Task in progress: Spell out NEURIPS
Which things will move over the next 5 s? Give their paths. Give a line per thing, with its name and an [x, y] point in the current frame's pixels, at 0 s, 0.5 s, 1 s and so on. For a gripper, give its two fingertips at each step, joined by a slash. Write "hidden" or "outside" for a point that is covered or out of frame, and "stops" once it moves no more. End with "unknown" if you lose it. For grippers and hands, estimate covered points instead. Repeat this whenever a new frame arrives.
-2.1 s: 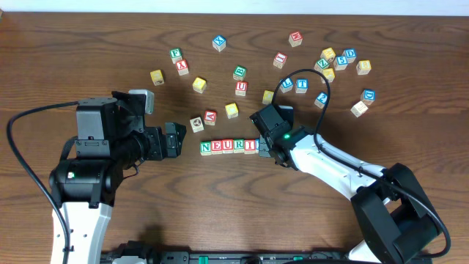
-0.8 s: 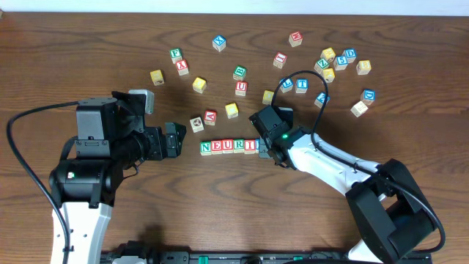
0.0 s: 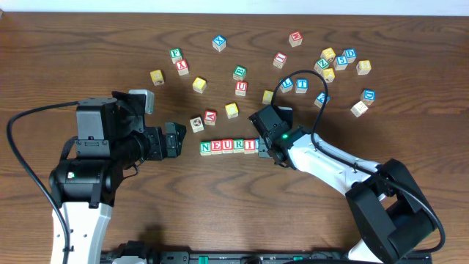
yellow S block: hidden [275, 147] [276, 150] [276, 150] [276, 150] [271, 147] [268, 144] [266, 143] [265, 142] hidden hidden
right gripper: [268, 143]/[280, 143] [272, 137]/[283, 139] [278, 140]/[287, 143] [279, 143]/[287, 147] [280, 147]/[286, 151] [278, 146]/[283, 148] [275, 142]/[280, 143] [275, 139]/[280, 140] [275, 141]/[280, 142] [270, 145]/[275, 145] [266, 148]/[270, 148]

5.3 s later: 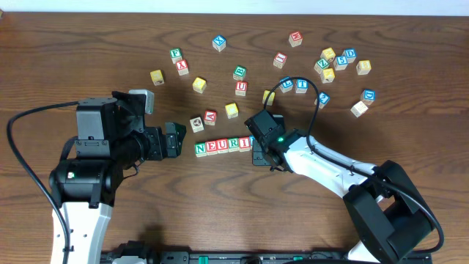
left gripper: [132, 129]/[185, 128] [132, 129]/[185, 128] [132, 129]/[185, 128] [132, 129]/[185, 128] [132, 129]/[185, 127] [132, 129]/[185, 127] [132, 126]/[185, 125] [134, 125]/[181, 123] [140, 125]/[171, 124] [146, 126]/[163, 126] [148, 128]/[160, 127]
right gripper: [263, 150]/[267, 150] [262, 148]/[267, 148] [262, 148]/[267, 148] [270, 152]/[274, 152] [271, 132]/[275, 132] [271, 112]/[276, 112] [270, 95]/[275, 95] [269, 92]/[273, 91] [259, 96]/[263, 95] [243, 106]/[247, 105] [234, 116]/[239, 114]

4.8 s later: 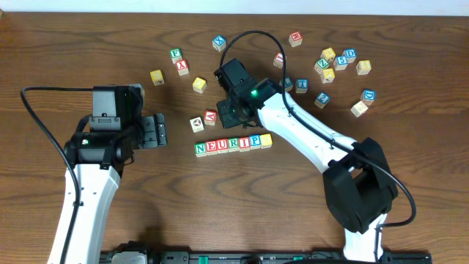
right gripper: [233, 114]/[237, 113] [235, 118]/[240, 116] [234, 122]/[238, 120] [230, 131]/[234, 129] [231, 132]/[235, 130] stops

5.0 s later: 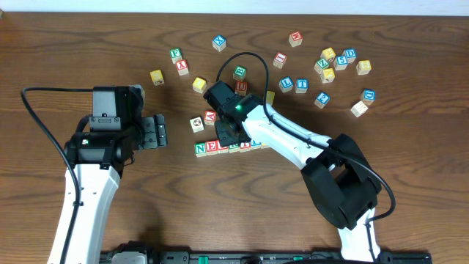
left gripper: [148, 128]/[160, 127] [148, 128]/[160, 127] [151, 128]/[160, 128] [158, 132]/[164, 132] [161, 135]/[166, 135] [167, 140]/[172, 140] [178, 143]/[183, 143] [180, 146]/[184, 146] [181, 144]/[185, 144] stops
right gripper: [232, 135]/[236, 133] [239, 118]/[244, 117] [263, 94]/[267, 94] [271, 106]/[275, 105] [279, 108]/[283, 107] [283, 115]/[288, 114] [281, 116]/[286, 115] [282, 113]/[287, 113] [294, 103]/[300, 104] [302, 105]/[312, 107] [301, 104]/[314, 106]

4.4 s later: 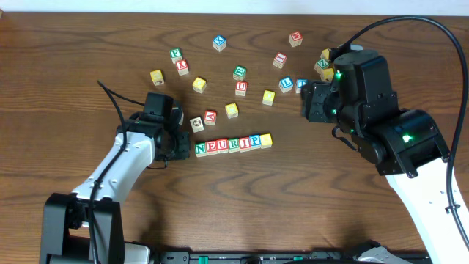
left gripper: [181, 144]/[185, 144] [184, 145]/[188, 145] [187, 146]/[191, 146] [190, 147]/[194, 147] [192, 145]/[196, 146] [192, 145]/[197, 146] [185, 142]/[190, 143] [164, 130]/[188, 130] [127, 120]/[181, 117] [119, 122]/[177, 120] [119, 123]/[177, 121]
right gripper: [303, 106]/[311, 107] [301, 105]/[313, 106] [300, 104]/[315, 106] [299, 103]/[317, 105] [299, 103]/[317, 105] [300, 105]/[318, 107] [303, 105]/[321, 108] [309, 103]/[332, 106] [320, 98]/[374, 108] stops

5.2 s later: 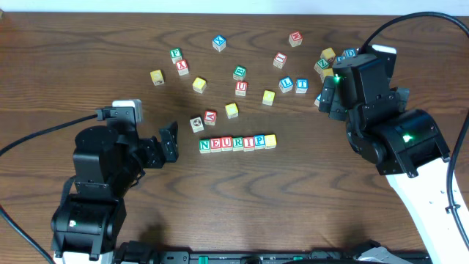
left gripper: [119, 123]/[177, 122] [114, 147]/[171, 145] [84, 145]/[139, 146] [96, 139]/[144, 137] [110, 144]/[153, 140] [119, 150]/[160, 146] stops
right gripper: [321, 98]/[375, 108] [321, 98]/[375, 108] [321, 98]/[375, 108] [321, 98]/[375, 108] [321, 98]/[375, 108] [321, 98]/[375, 108] [321, 98]/[375, 108] [321, 98]/[375, 108] [330, 80]/[382, 88] [336, 80]/[386, 87] [340, 107]/[388, 113]

